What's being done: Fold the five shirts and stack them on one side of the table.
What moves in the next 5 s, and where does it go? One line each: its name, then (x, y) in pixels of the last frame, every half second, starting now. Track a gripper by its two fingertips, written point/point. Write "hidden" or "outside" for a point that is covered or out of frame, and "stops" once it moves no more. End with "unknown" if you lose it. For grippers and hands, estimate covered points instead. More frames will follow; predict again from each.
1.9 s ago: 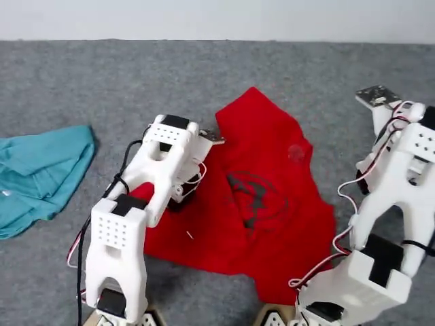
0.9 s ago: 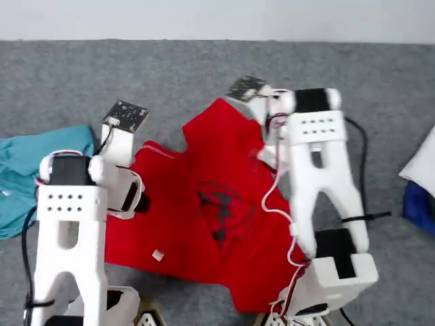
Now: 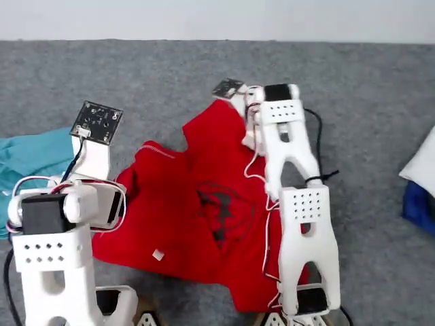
red t-shirt: (213, 213) (245, 196) (262, 190) (262, 190) (262, 190) (262, 190) (262, 190) (245, 194) (228, 198) (228, 198) (237, 195)
left gripper: (130, 202)/(117, 201) (130, 204)/(117, 202) (142, 207)/(128, 204) (174, 194)/(157, 189) (187, 181)/(169, 171) (189, 178)/(178, 172) (192, 175)/(187, 173) (172, 190)/(160, 185) (153, 206)/(133, 197) (147, 204)/(126, 196) (147, 204)/(127, 196)
right gripper: (257, 149)/(260, 145) (317, 139)/(320, 135) (347, 143)/(350, 137) (351, 154)/(356, 142) (349, 177)/(356, 163) (349, 178)/(356, 164) (350, 179)/(357, 165) (325, 176)/(331, 162) (299, 173)/(304, 158) (285, 162)/(290, 150) (294, 151)/(297, 142)

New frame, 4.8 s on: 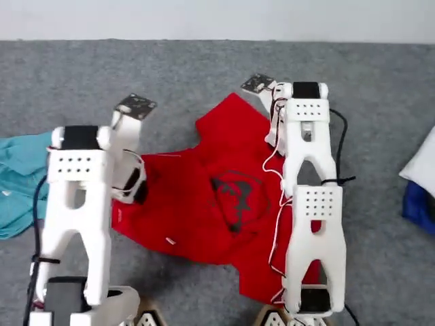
red t-shirt: (228, 198) (250, 190) (263, 185) stops
left gripper: (143, 202)/(122, 196) (154, 207)/(133, 196) (176, 200)/(155, 188) (214, 179)/(196, 164) (213, 167)/(197, 155) (209, 163)/(198, 153) (214, 173)/(196, 158) (215, 185)/(195, 168) (213, 185)/(194, 170) (207, 181)/(192, 169) (194, 186)/(188, 181)
right gripper: (277, 155)/(281, 145) (319, 145)/(322, 138) (342, 143)/(345, 138) (338, 155)/(342, 149) (338, 164)/(343, 158) stops

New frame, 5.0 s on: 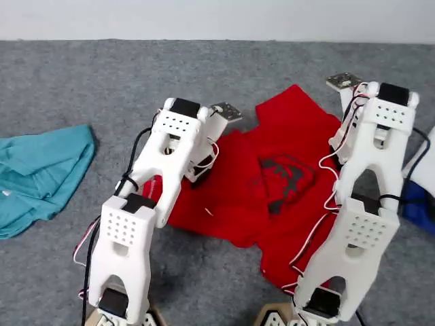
red t-shirt: (263, 185) (263, 185) (263, 185) (262, 186) (258, 190) (251, 191) (250, 191) (252, 191) stops
left gripper: (194, 186)/(188, 181) (192, 191)/(186, 186) (190, 193)/(185, 189) (184, 193)/(179, 189) (152, 223)/(147, 219) (124, 228)/(118, 224) (116, 228)/(109, 223) (123, 205)/(111, 199) (158, 158)/(144, 154) (190, 137)/(180, 134) (185, 137)/(176, 134)
right gripper: (338, 164)/(343, 158) (338, 164)/(343, 158) (338, 164)/(343, 158) (338, 164)/(343, 158) (338, 164)/(343, 158) (338, 164)/(343, 158) (325, 163)/(329, 157) (326, 165)/(330, 160) (342, 170)/(346, 166) stops

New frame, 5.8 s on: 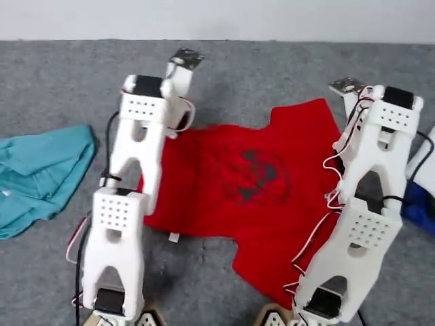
red t-shirt: (253, 190) (249, 193) (249, 193) (249, 192) (248, 189) (240, 184) (229, 178) stops
left gripper: (177, 136)/(171, 133) (170, 192)/(156, 183) (173, 147)/(153, 141) (180, 153)/(164, 143) (177, 137)/(170, 134) (167, 125)/(161, 122) (152, 117)/(147, 114) (137, 112)/(127, 109) (150, 129)/(138, 125) (151, 158)/(139, 154) (147, 189)/(135, 184)
right gripper: (343, 170)/(347, 165) (343, 170)/(347, 165) (343, 170)/(347, 165) (342, 170)/(346, 165) (337, 170)/(341, 164) (330, 174)/(334, 168) (319, 181)/(324, 174) (296, 210)/(301, 201) (293, 264)/(297, 255) (292, 277)/(297, 267) (291, 278)/(295, 269)

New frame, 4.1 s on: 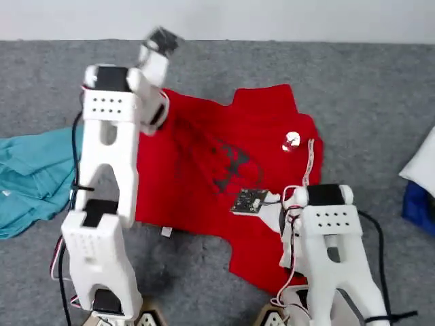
left gripper: (154, 133)/(141, 129) (150, 164)/(138, 160) (146, 195)/(135, 191) (145, 218)/(130, 214) (153, 205)/(127, 212) (157, 199)/(129, 213) (156, 203)/(133, 212) (151, 207)/(138, 210) (149, 206)/(140, 208) (151, 189)/(145, 189) (153, 181)/(147, 181)
right gripper: (294, 276)/(298, 266) (292, 277)/(296, 268) (291, 279)/(295, 269) (290, 280)/(294, 270) (290, 280)/(294, 270) (290, 280)/(294, 270) (290, 277)/(294, 267) (292, 273)/(296, 263) (283, 280)/(286, 264) (278, 282)/(280, 263) (274, 273)/(277, 259)

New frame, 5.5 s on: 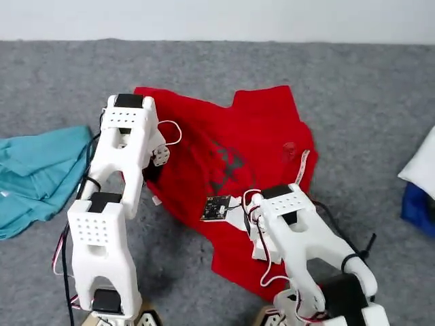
red t-shirt: (225, 177) (227, 175) (230, 174) (232, 173) (236, 157) (237, 156) (237, 155) (235, 155) stops
left gripper: (153, 181)/(147, 181) (150, 190)/(144, 191) (147, 200)/(140, 201) (143, 210)/(137, 211) (148, 166)/(143, 168) (163, 133)/(152, 140) (178, 112)/(147, 131) (172, 125)/(140, 145) (166, 138)/(133, 159) (171, 144)/(138, 164) (177, 147)/(145, 167)
right gripper: (272, 259)/(275, 254) (285, 258)/(287, 253) (297, 257)/(300, 252) (310, 255)/(313, 251) (306, 216)/(309, 211) (298, 185)/(303, 177) (286, 199)/(293, 181) (275, 201)/(281, 182) (265, 202)/(270, 183) (266, 202)/(272, 185) (271, 202)/(276, 186)

